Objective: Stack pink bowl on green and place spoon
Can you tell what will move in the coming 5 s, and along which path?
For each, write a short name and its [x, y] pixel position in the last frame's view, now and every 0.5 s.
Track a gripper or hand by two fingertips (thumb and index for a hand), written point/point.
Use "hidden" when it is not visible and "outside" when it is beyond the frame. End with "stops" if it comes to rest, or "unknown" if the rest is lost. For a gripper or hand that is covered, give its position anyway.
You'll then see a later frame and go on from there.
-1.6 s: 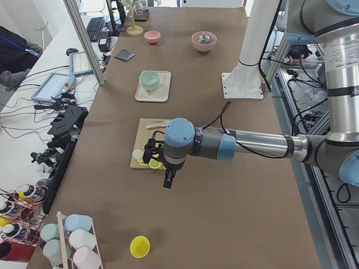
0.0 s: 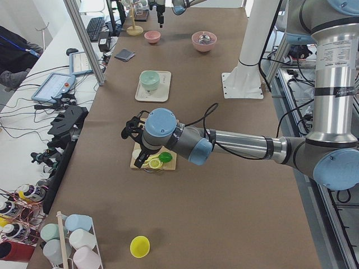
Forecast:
small pink bowl: [153, 37] [153, 37] [152, 37] [152, 37] [152, 37] [150, 49] [148, 61] [148, 71] [149, 75] stops
robot's right gripper: [163, 30]/[161, 25] [156, 34]/[155, 29] [158, 36]/[157, 32] [157, 36]/[157, 34] [153, 35]/[153, 34] [148, 44]/[148, 44] [147, 56]/[147, 56] [152, 67]/[152, 67] [153, 71]/[153, 70] [153, 72]/[153, 71] [150, 72]/[152, 69]

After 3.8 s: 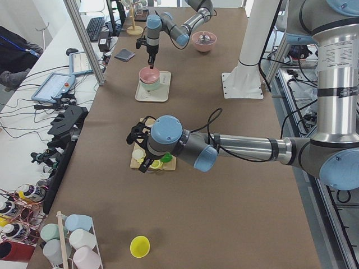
robot's left gripper: [145, 166]/[156, 149] [145, 166]/[157, 149] [145, 166]/[156, 149] [146, 164]/[155, 146] [149, 156]/[153, 138] [148, 141]/[149, 126] [153, 126]/[152, 113] [154, 124]/[153, 113] [153, 129]/[152, 118] [153, 127]/[152, 123] [154, 128]/[153, 124]
robot's right gripper: [152, 70]/[153, 70] [153, 72]/[153, 71] [152, 72]/[152, 71] [146, 67]/[149, 61] [141, 52]/[143, 46] [145, 33]/[145, 28] [157, 17]/[156, 12] [175, 13]/[174, 8] [183, 10]/[182, 4] stops

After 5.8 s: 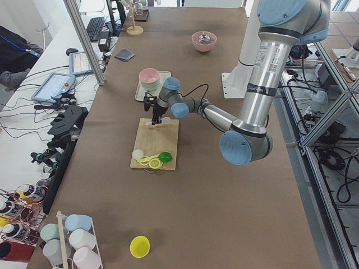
white spoon: [158, 121] [153, 100] [148, 79] [147, 80] [146, 80] [146, 80] hidden hidden hidden hidden [146, 80]
robot's left gripper: [153, 125]/[153, 123] [150, 105]/[149, 103] [146, 83]/[144, 81] [145, 78]/[143, 77] [148, 81]/[143, 75] [153, 87]/[149, 77] [150, 97]/[152, 87] [129, 132]/[140, 121] [121, 182]/[134, 165] [137, 203]/[146, 181] [147, 202]/[153, 180]

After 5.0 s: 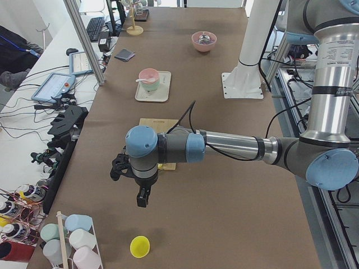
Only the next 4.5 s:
human hand: outside outside outside outside outside [31, 53]/[40, 56] [27, 50]/[34, 53] [19, 46]/[24, 48] [21, 46]/[23, 48] [36, 55]/[38, 58]
robot's left gripper: [146, 202]/[152, 180] [154, 201]/[158, 180] [154, 197]/[158, 177] [158, 193]/[162, 173] [161, 194]/[165, 173] [163, 195]/[167, 175] stops

